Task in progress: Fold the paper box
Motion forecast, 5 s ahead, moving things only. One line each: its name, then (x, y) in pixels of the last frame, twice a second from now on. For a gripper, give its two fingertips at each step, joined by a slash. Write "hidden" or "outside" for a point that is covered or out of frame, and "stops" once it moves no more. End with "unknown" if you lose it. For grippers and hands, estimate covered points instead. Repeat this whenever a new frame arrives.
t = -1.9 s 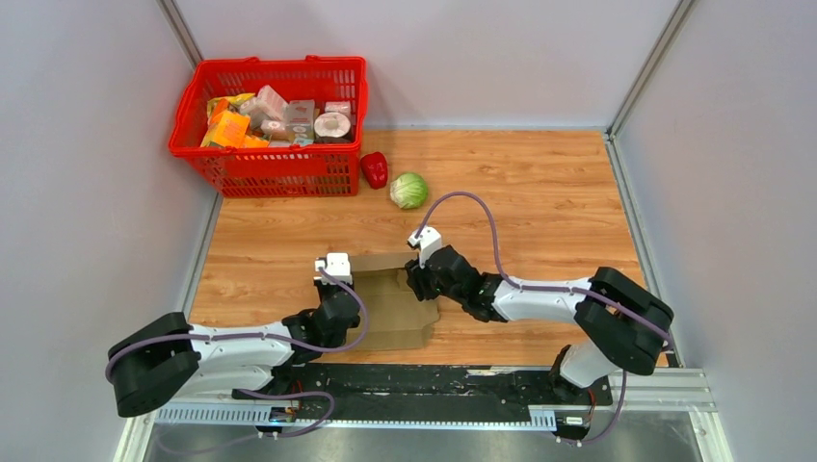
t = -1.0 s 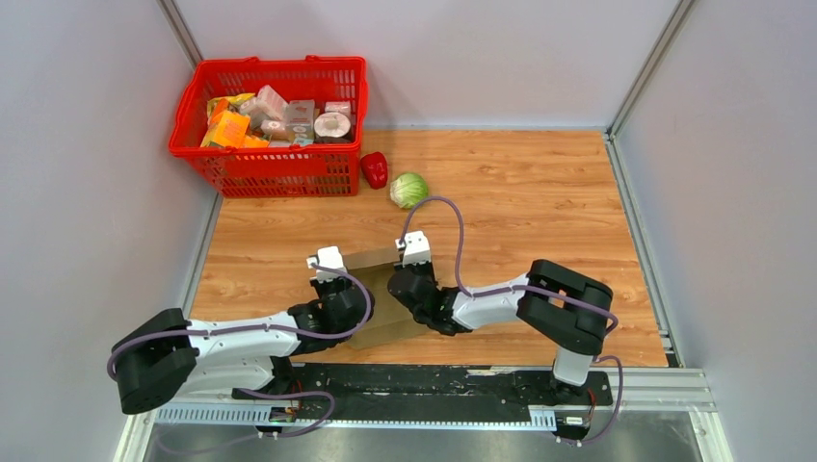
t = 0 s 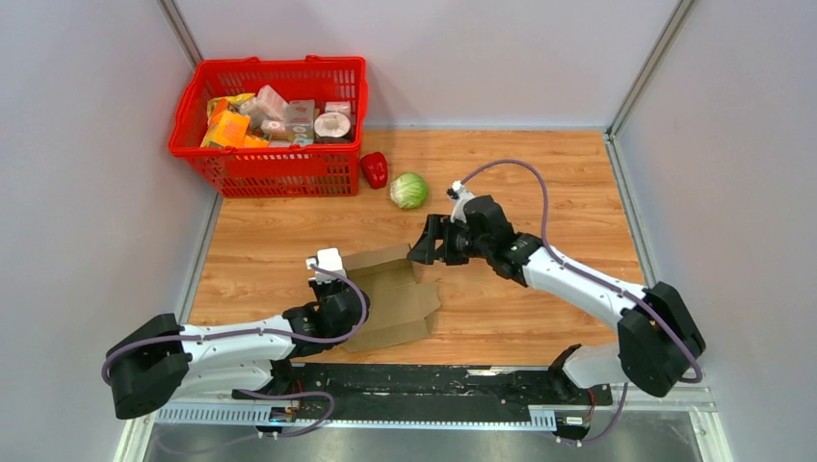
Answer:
brown cardboard box: (384, 297) (384, 297) (381, 293) (379, 292) (379, 292) (376, 290) (375, 285) (378, 286) (386, 273) (356, 302) (359, 310)
robot's left gripper: (337, 272)/(337, 272) (339, 271)/(339, 271) (334, 277)/(350, 277) (341, 301)/(359, 302) (367, 306)/(388, 319) (382, 316)/(400, 339) (401, 318)/(412, 347) (405, 320)/(405, 323) (405, 310)/(405, 310) (360, 265)/(360, 265) (343, 268)/(343, 268)
robot's right gripper: (409, 255)/(432, 255) (405, 256)/(416, 255) (406, 262)/(419, 261) (422, 278)/(444, 273) (418, 317)/(434, 319) (418, 321)/(418, 321) (423, 317)/(423, 317) (421, 319)/(421, 319) (448, 268)/(474, 274) (436, 318)/(464, 300) (398, 345)/(418, 316)

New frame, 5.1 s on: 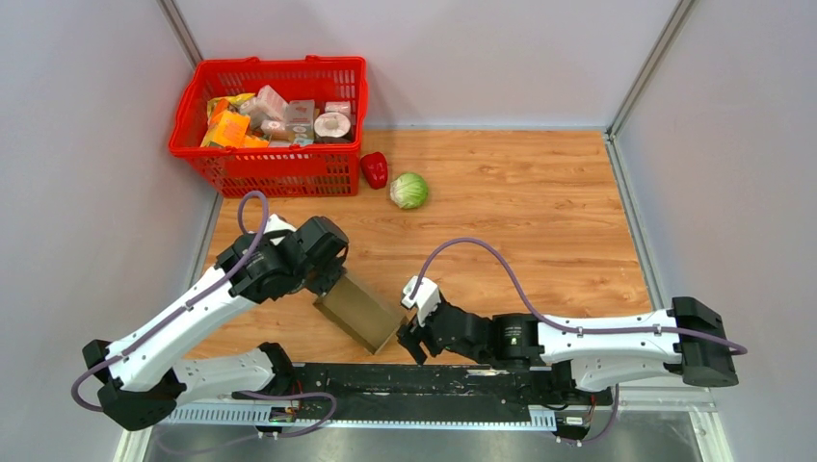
brown cardboard box: (360, 311) (366, 305) (369, 306) (377, 299) (386, 291) (393, 286) (394, 285) (394, 279) (386, 272) (384, 277) (382, 283)
robot's left gripper: (343, 270)/(343, 270) (339, 272)/(339, 272) (337, 274)/(337, 274) (290, 286)/(311, 268) (307, 280)/(336, 280) (332, 259)/(355, 263) (348, 253)/(368, 261) (356, 251)/(365, 255) (351, 246)/(351, 246) (347, 249)/(347, 249) (347, 259)/(347, 259)
robot's right gripper: (400, 339)/(419, 314) (412, 318)/(427, 304) (414, 299)/(415, 298) (426, 290)/(426, 290) (433, 288)/(433, 288) (440, 282)/(440, 282) (439, 283)/(439, 283) (437, 280)/(438, 280) (426, 263)/(427, 263) (422, 260)/(426, 260) (422, 269)/(426, 269)

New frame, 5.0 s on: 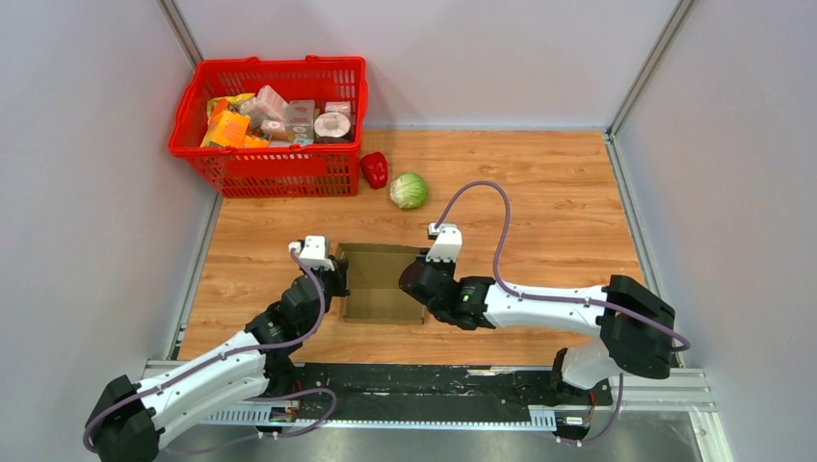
brown cardboard box: (382, 283) (387, 286) (391, 286) (386, 284) (386, 263) (381, 263) (375, 276) (375, 282) (372, 278) (374, 276) (380, 272)
robot's right gripper: (421, 269)/(426, 269) (411, 271)/(432, 264) (424, 274)/(433, 267) (431, 269)/(431, 269) (428, 248)/(428, 248) (420, 246)/(420, 246) (416, 265)/(417, 265) (417, 274)/(418, 274) (407, 292)/(442, 285) (431, 258)/(465, 255) (418, 229)/(443, 249)

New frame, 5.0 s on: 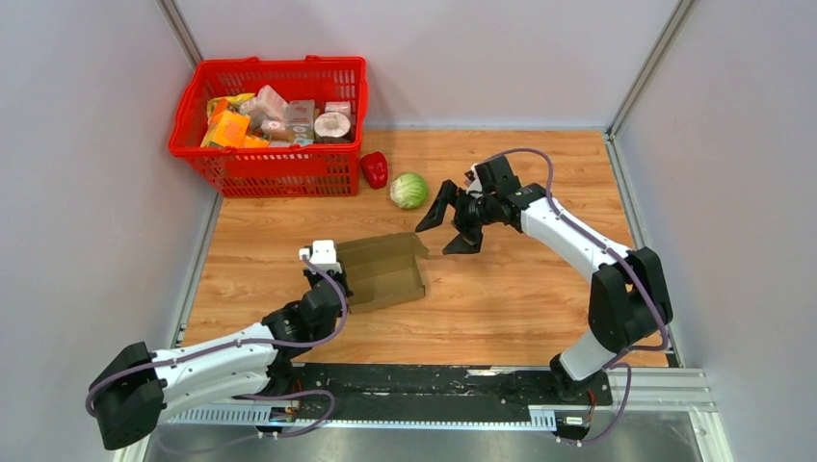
brown cardboard box: (380, 272) (382, 272) (384, 277) (384, 282) (384, 282) (384, 289) (384, 295) stops
robot's left gripper: (339, 261)/(339, 261) (341, 260)/(341, 260) (343, 261)/(343, 261) (342, 266)/(353, 267) (344, 273)/(362, 274) (348, 279)/(364, 280) (342, 286)/(363, 287) (328, 300)/(346, 301) (302, 288)/(328, 275) (322, 300)/(340, 277) (336, 299)/(347, 278)
robot's right gripper: (417, 230)/(443, 250) (416, 215)/(442, 236) (403, 239)/(427, 257) (405, 243)/(421, 258) (402, 247)/(417, 262) (406, 258)/(418, 270) stops

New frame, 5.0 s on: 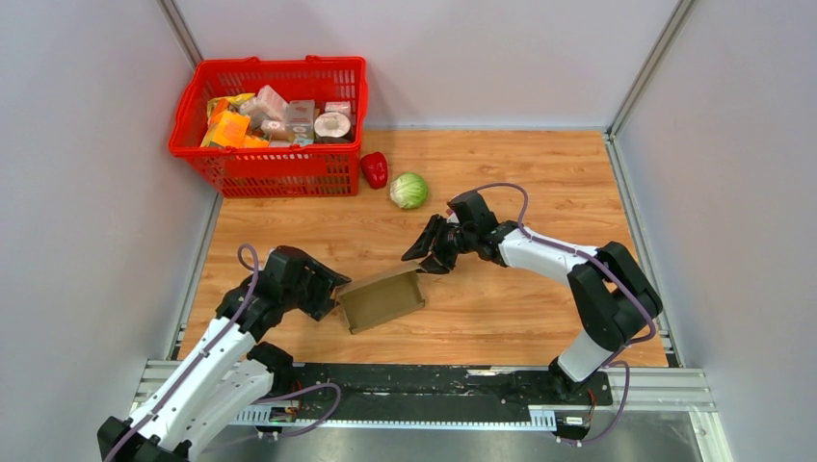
robot's left gripper: (337, 299)/(347, 278) (338, 303)/(345, 293) (342, 293)/(347, 287) (322, 271)/(345, 262) (338, 297)/(359, 292) (344, 304)/(354, 300) (330, 302)/(351, 295) stops
robot's right gripper: (403, 258)/(413, 268) (407, 267)/(418, 275) (410, 267)/(420, 273) (413, 270)/(439, 271) (410, 287)/(428, 287) (417, 301)/(428, 300) (419, 298)/(435, 296) (419, 282)/(427, 282) (418, 276)/(429, 277) (416, 279)/(423, 280) (424, 278)/(430, 280)

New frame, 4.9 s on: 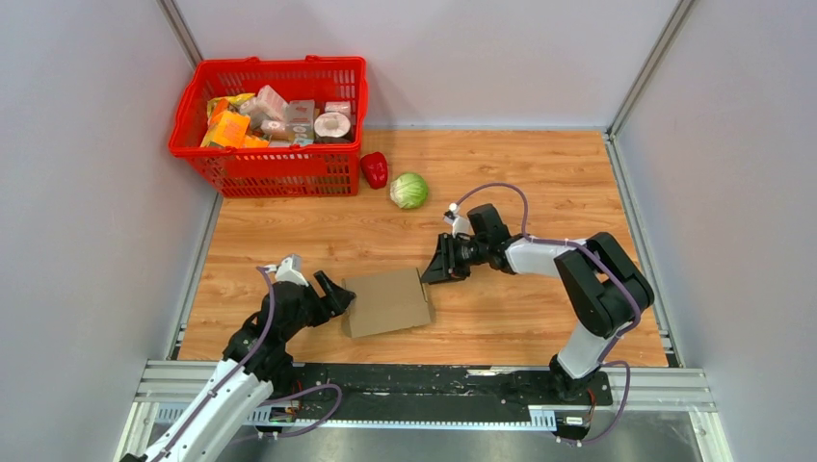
brown cardboard box: (388, 301) (392, 301) (396, 299) (397, 301) (390, 305) (394, 312) (394, 314) (394, 312) (393, 311) hidden (424, 290)
robot's left gripper: (331, 303)/(352, 293) (342, 301)/(360, 290) (356, 295)/(367, 284) (359, 294)/(366, 284) (358, 307)/(362, 292) (356, 316)/(358, 299) (355, 320)/(358, 302) (354, 318)/(356, 300) (349, 317)/(352, 295) (287, 303)/(307, 288) (312, 283)/(337, 279)
robot's right gripper: (422, 278)/(428, 280) (426, 277)/(432, 279) (428, 276)/(434, 279) (428, 271)/(453, 270) (396, 340)/(412, 298) (386, 340)/(395, 302) (377, 339)/(386, 306) (377, 336)/(385, 304) (379, 326)/(384, 307) (400, 303)/(407, 283) (404, 306)/(411, 288)

